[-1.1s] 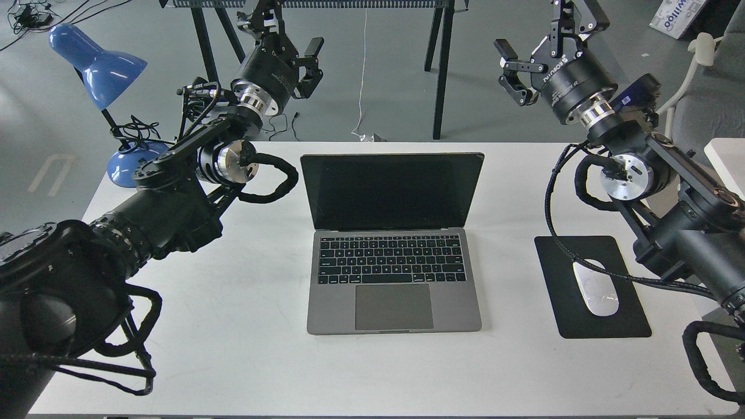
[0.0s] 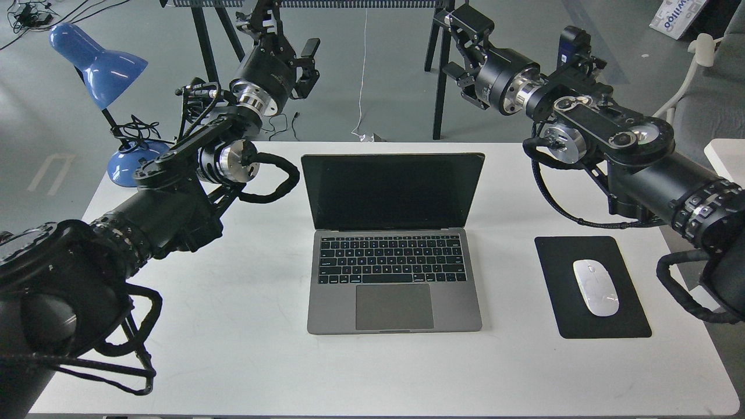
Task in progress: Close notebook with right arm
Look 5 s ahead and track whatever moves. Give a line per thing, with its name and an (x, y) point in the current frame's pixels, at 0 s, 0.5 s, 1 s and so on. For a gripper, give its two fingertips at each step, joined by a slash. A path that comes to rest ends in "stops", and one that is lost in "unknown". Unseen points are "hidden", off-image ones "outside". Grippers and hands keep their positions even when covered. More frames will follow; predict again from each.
grey laptop: (393, 242) (393, 245) (393, 248) (393, 258) (393, 272) (393, 280) stops
robot's right gripper: (429, 25)/(441, 69) (410, 64)/(430, 101) (388, 96)/(409, 130) (369, 128)/(391, 161) (367, 197)/(389, 229) (376, 255)/(399, 284) (384, 266)/(408, 293) (396, 93)/(404, 136) outside/(496, 10) (524, 3)/(484, 54) (534, 6)/(492, 56)

